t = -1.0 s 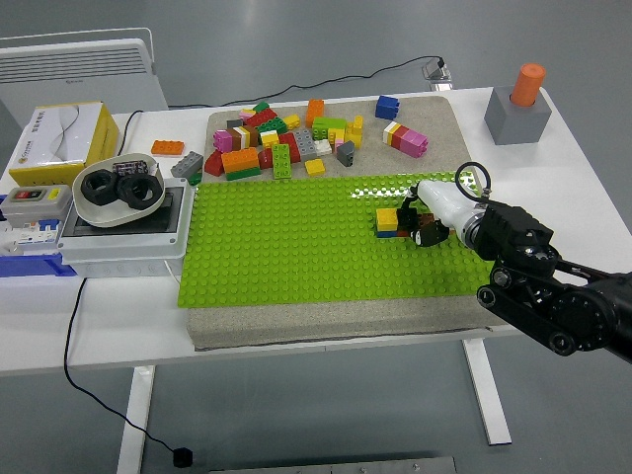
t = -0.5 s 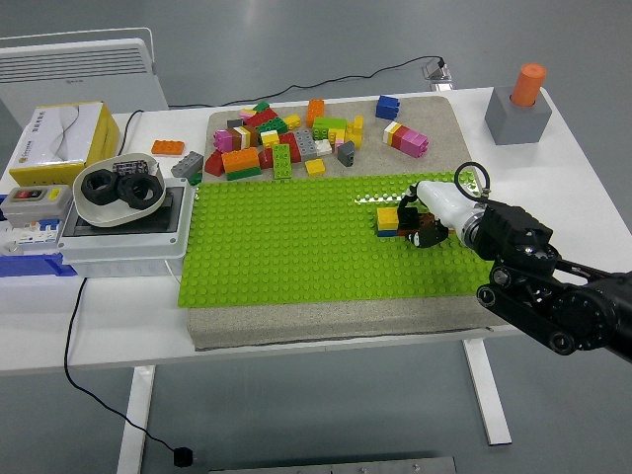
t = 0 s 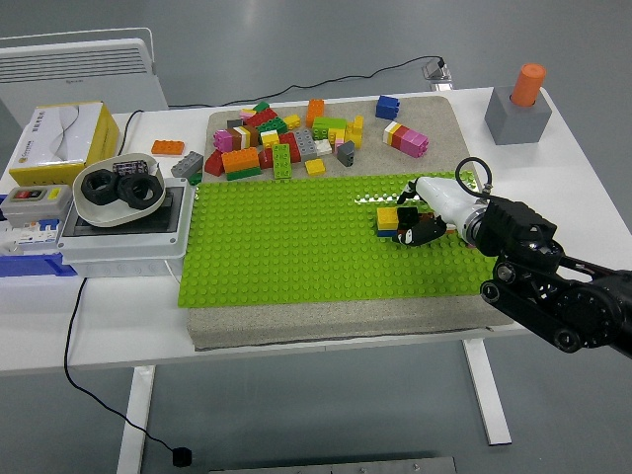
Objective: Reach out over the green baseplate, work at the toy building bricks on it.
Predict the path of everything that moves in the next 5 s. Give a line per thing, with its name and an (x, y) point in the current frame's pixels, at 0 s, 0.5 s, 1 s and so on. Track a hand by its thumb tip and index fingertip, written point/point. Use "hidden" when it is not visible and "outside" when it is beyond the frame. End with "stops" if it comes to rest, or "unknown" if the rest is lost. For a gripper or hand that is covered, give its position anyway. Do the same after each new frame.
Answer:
white and black robot hand: (394, 238)/(398, 202) (384, 228)/(398, 181) (381, 242)/(400, 207) (391, 243)/(412, 210) (388, 243)/(410, 209) (386, 246)/(408, 211) (385, 245)/(408, 211) (386, 232)/(409, 200) (416, 210)/(437, 183) (464, 196)/(475, 180) (480, 173)/(473, 180)

